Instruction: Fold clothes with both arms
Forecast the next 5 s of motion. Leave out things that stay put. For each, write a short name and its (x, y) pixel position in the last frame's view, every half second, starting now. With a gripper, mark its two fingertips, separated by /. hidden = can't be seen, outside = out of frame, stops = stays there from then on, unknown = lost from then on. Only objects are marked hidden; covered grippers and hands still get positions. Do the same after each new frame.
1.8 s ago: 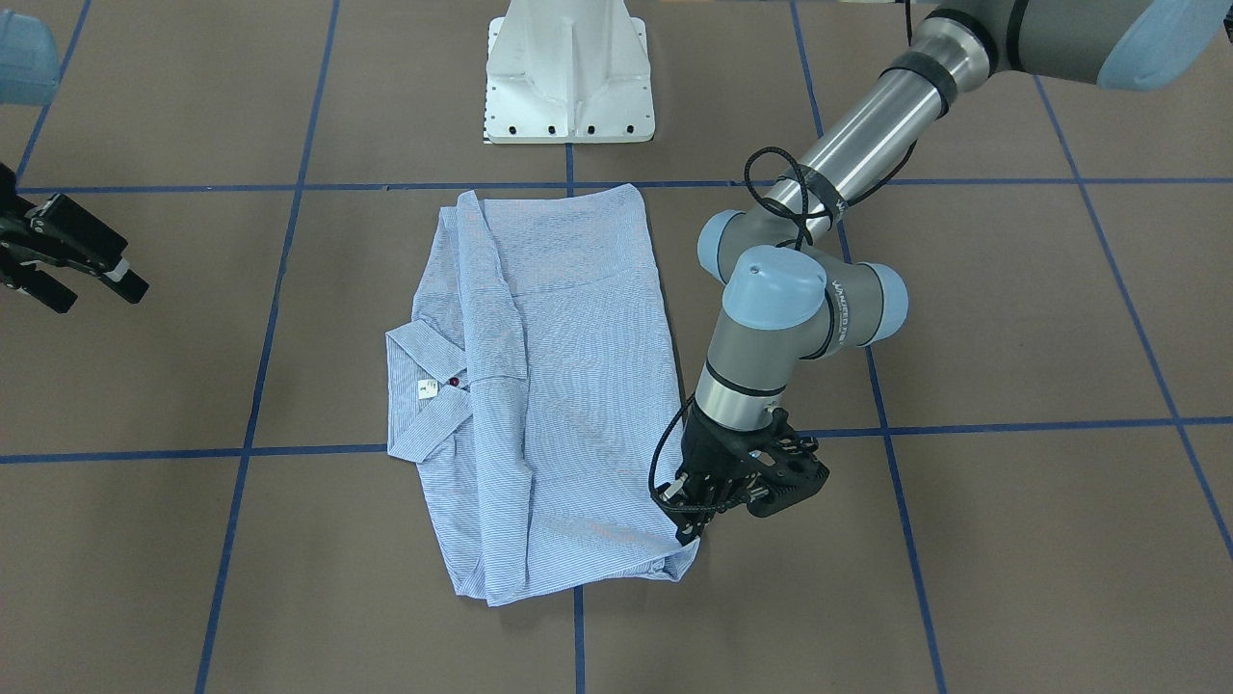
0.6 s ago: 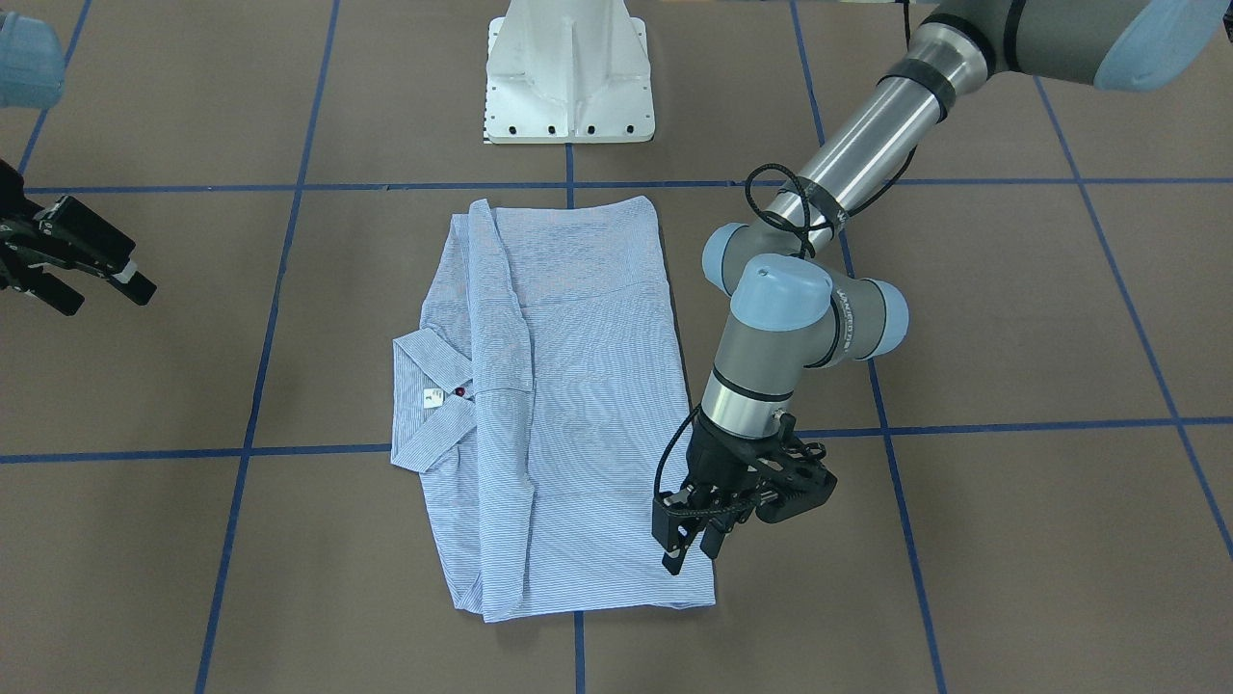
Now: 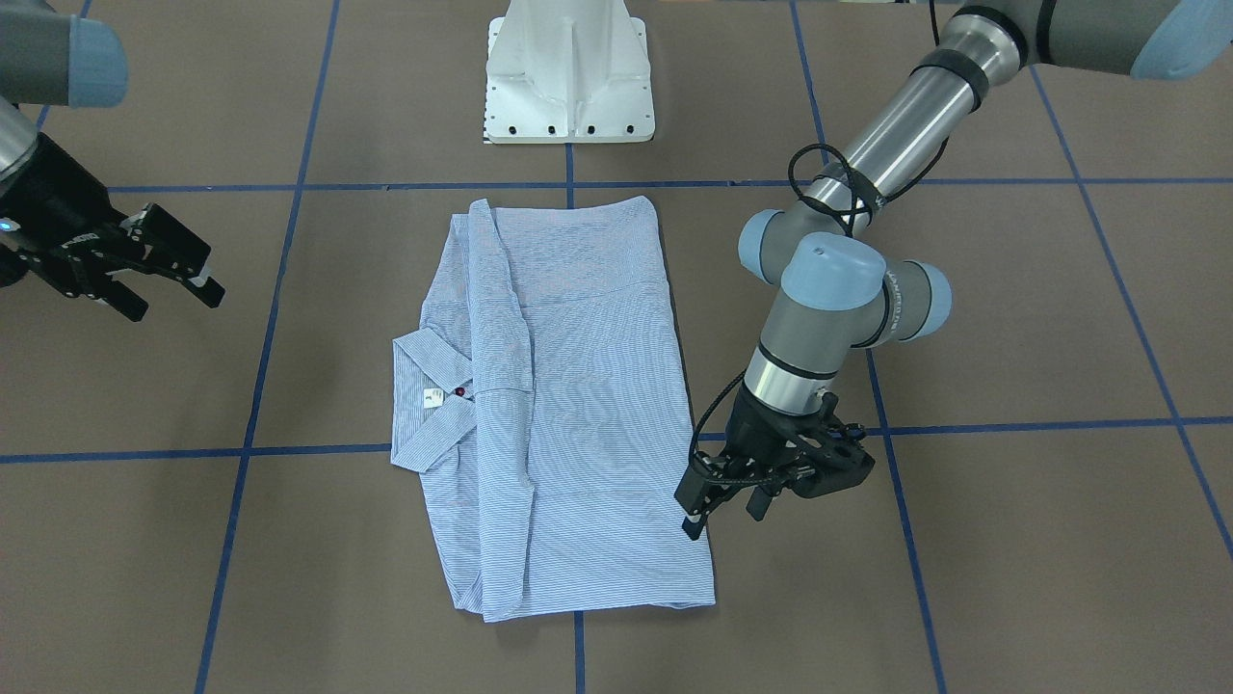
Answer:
robot's left gripper: (750, 519)/(690, 536) (813, 471)/(751, 479) (853, 454)/(787, 461) (866, 450)/(801, 458) (870, 449)/(806, 456) (865, 447)/(802, 455) (862, 446)/(799, 454) (861, 445)/(798, 454) (856, 446)/(793, 454) stops
robot's right gripper: (217, 302)/(145, 315) (348, 324)/(267, 333) (458, 361)/(378, 369) (519, 355)/(445, 365) (554, 344)/(487, 353) (553, 343)/(489, 351) (542, 343)/(478, 351) (534, 348)/(471, 355) (514, 359)/(451, 367) (465, 375)/(397, 387) (405, 384)/(333, 397)

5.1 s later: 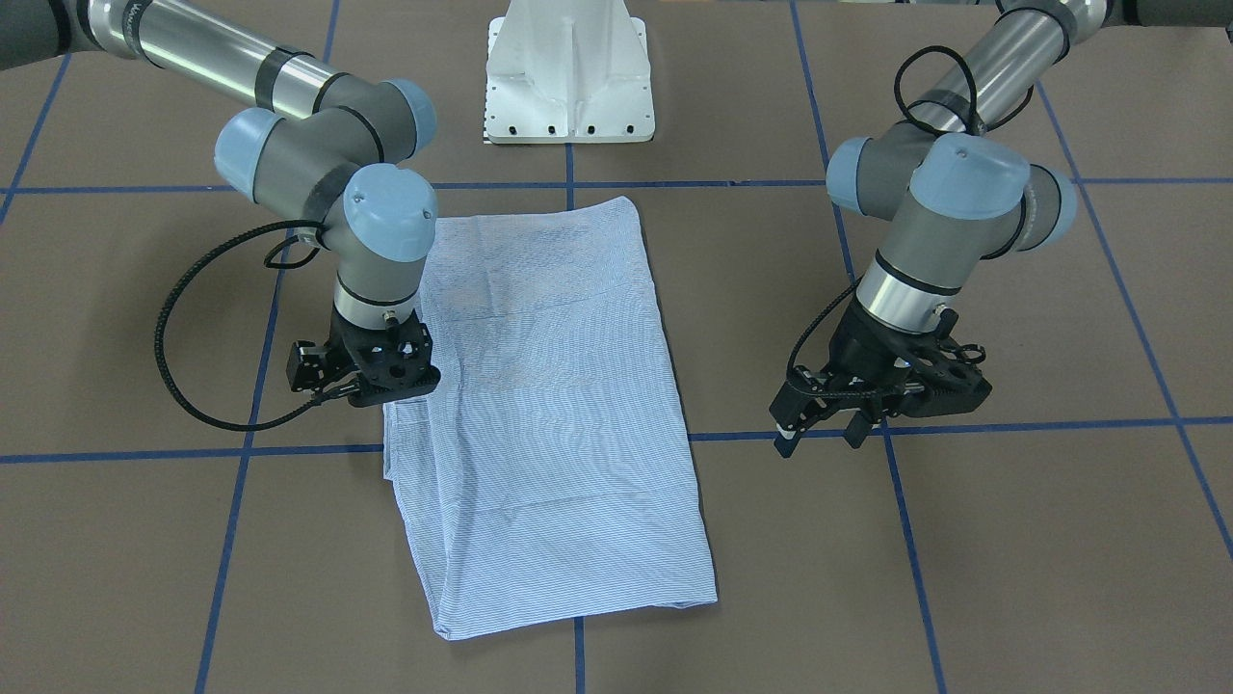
robot's left gripper: (847, 445)/(783, 453) (845, 446)/(780, 453) (836, 442)/(771, 447) (827, 438)/(759, 440) (824, 438)/(757, 439) stops
robot's right gripper: (394, 385)/(321, 399) (415, 380)/(339, 399) (449, 395)/(379, 418) (468, 381)/(401, 405) (462, 365)/(396, 387) (467, 355)/(403, 377) (454, 357)/(389, 378) (419, 365)/(351, 385) (385, 378)/(313, 399) (384, 383)/(310, 404) (413, 402)/(341, 426)

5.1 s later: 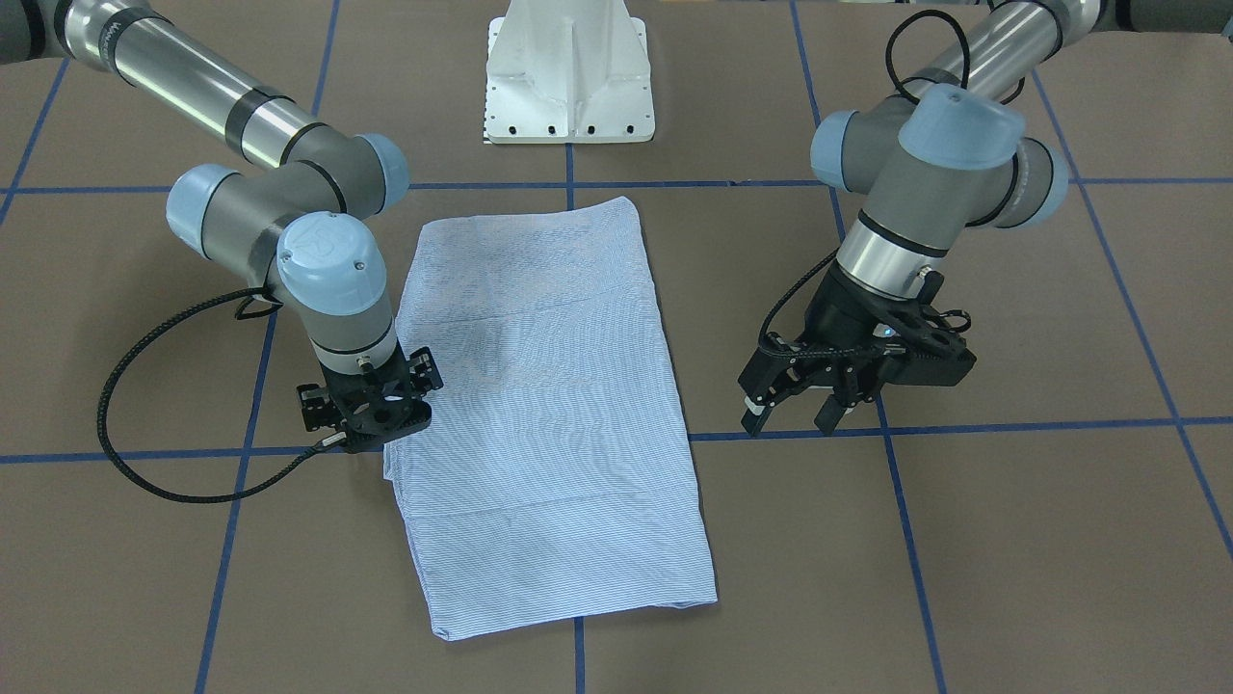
robot's left gripper: (818, 431)/(751, 432) (817, 431)/(749, 431) (817, 431)/(749, 431) (798, 413)/(731, 411) (721, 299)/(660, 296) (648, 212)/(596, 215) (639, 195)/(594, 201) (638, 206)/(597, 213) (628, 213)/(605, 217) (618, 219)/(617, 219) (620, 218)/(619, 219)
robot's right gripper: (415, 405)/(344, 429) (404, 410)/(333, 433) (381, 416)/(309, 439) (380, 413)/(305, 436) (376, 356)/(300, 380) (381, 309)/(306, 327) (387, 292)/(313, 306) (387, 290)/(313, 305) (387, 291)/(313, 305) (393, 287)/(319, 299) (452, 247)/(384, 247)

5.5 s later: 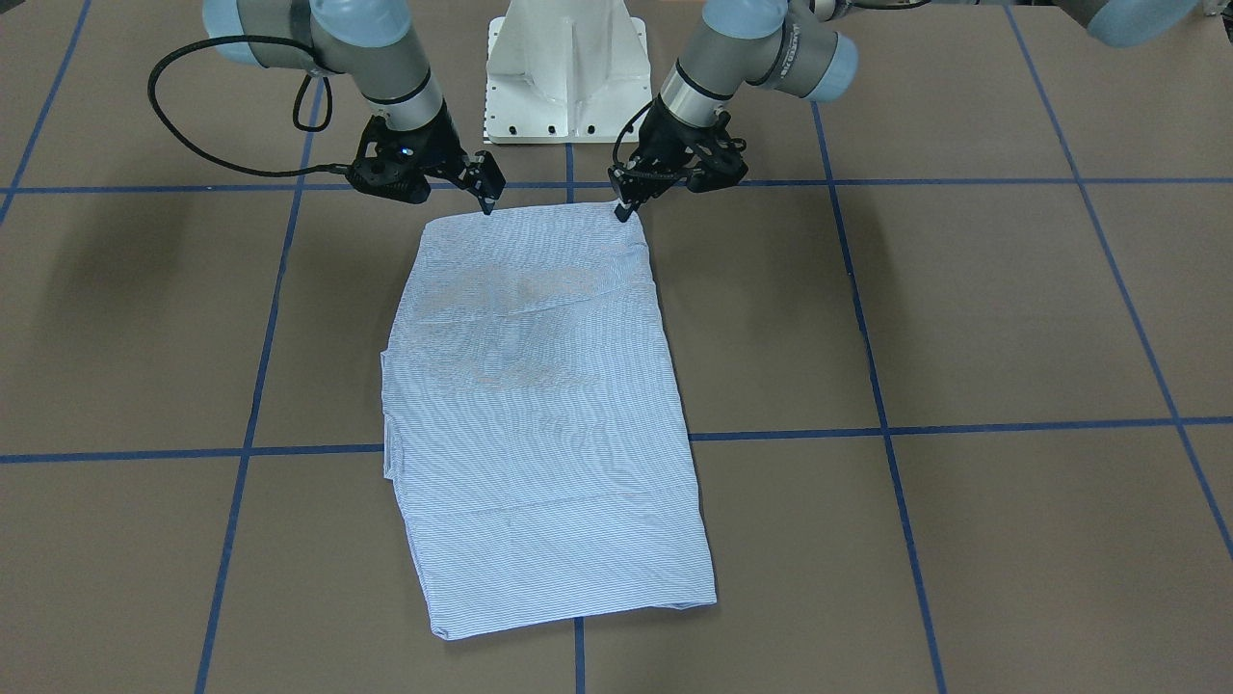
light blue striped shirt: (545, 420) (545, 420) (545, 420) (545, 420) (545, 420) (545, 420) (545, 420) (545, 420) (545, 420) (545, 420) (550, 384)
robot's left gripper: (620, 220)/(620, 220) (621, 221)/(620, 221) (622, 222)/(621, 223) (622, 223)/(621, 223) (622, 223)/(621, 223) (622, 224)/(622, 224) (622, 223)/(621, 223) (622, 223)/(622, 223) (623, 224)/(622, 224) (623, 217)/(623, 217) (628, 178)/(628, 178)
robot's right gripper: (488, 210)/(429, 198) (493, 208)/(440, 189) (488, 229)/(440, 204) (490, 241)/(444, 213) (498, 236)/(452, 208) (505, 236)/(459, 209) (502, 236)/(461, 212) (492, 236)/(472, 224) (484, 234)/(481, 232) (488, 228)/(487, 228) (492, 187)/(491, 187)

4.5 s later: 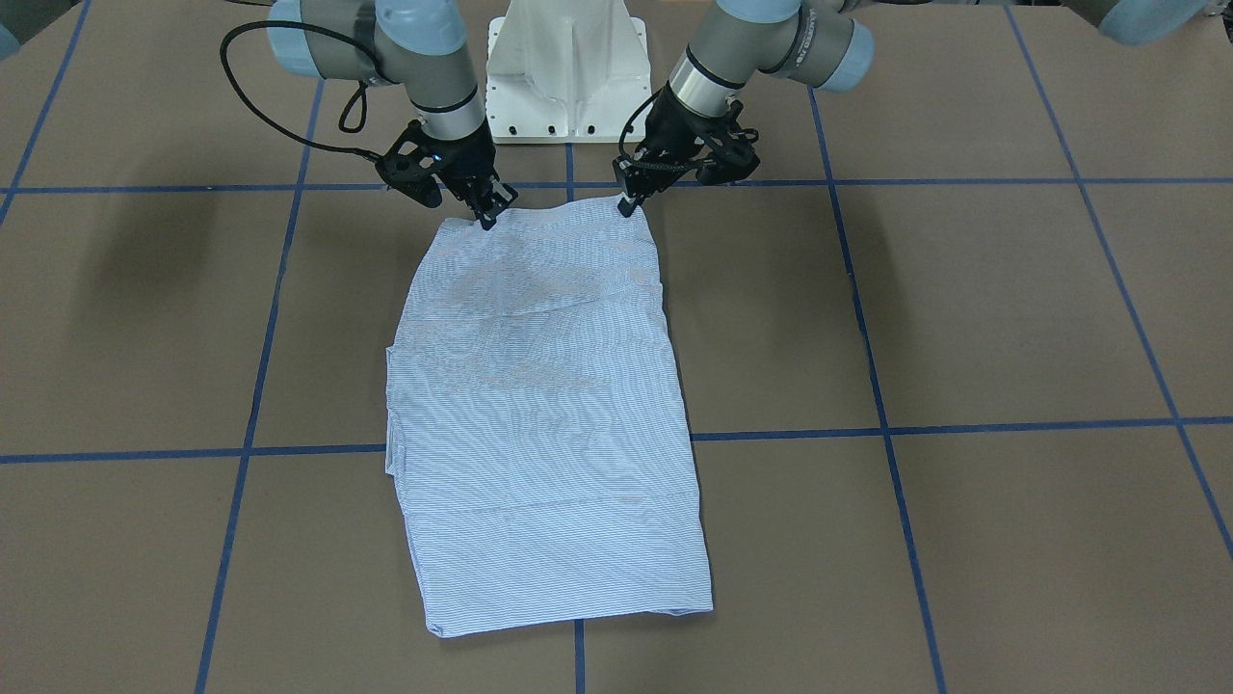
light blue striped shirt: (545, 420) (551, 380) (554, 314) (558, 250) (566, 201) (568, 216) (570, 240) (572, 264) (574, 272) (575, 278) (576, 283)
robot's left gripper: (624, 214)/(623, 215) (629, 173)/(628, 173) (642, 121)/(642, 121) (659, 44)/(659, 45) (647, 18)/(646, 18) (658, 52)/(657, 53) (661, 103)/(661, 104) (666, 197)/(665, 197) (672, 258)/(671, 259) (676, 275)/(675, 275) (679, 294)/(678, 294)
robot's right gripper: (489, 226)/(488, 225) (492, 182)/(491, 182) (488, 122)/(487, 121) (484, 52)/(483, 52) (491, 27)/(490, 26) (492, 92)/(491, 92) (486, 155)/(485, 155) (496, 207)/(495, 206) (504, 255)/(503, 254) (504, 290)/(503, 290) (525, 318)/(524, 318)

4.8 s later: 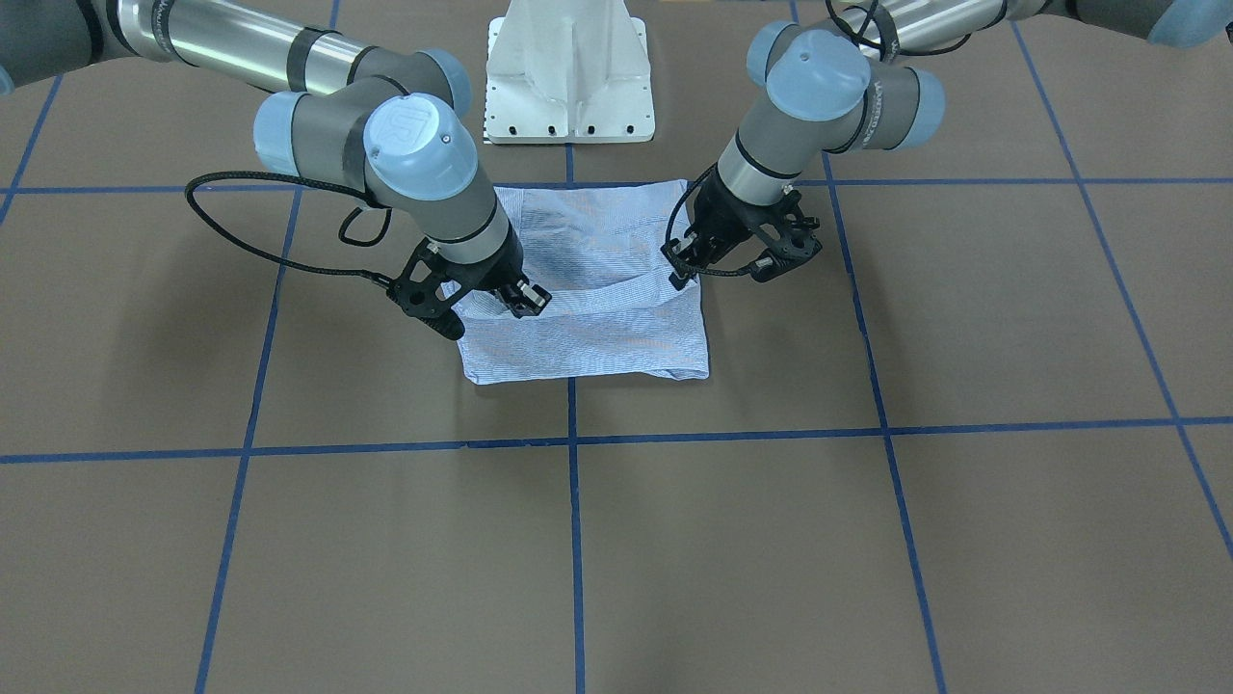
robot's left gripper: (677, 286)/(676, 286) (687, 308)/(686, 308) (681, 324)/(680, 324) (680, 329)/(679, 329) (721, 337)/(689, 355) (744, 332)/(697, 359) (750, 330)/(704, 357) (731, 293)/(683, 315) (678, 236)/(627, 249) (640, 220)/(615, 226) (647, 241)/(647, 241)
robot's right gripper: (521, 311)/(520, 310) (524, 326)/(523, 325) (520, 329)/(519, 328) (524, 329)/(521, 327) (547, 341)/(501, 314) (582, 309)/(524, 288) (586, 324)/(524, 317) (587, 363)/(522, 358) (588, 404)/(520, 400) (573, 427)/(501, 425) (568, 425)/(493, 424)

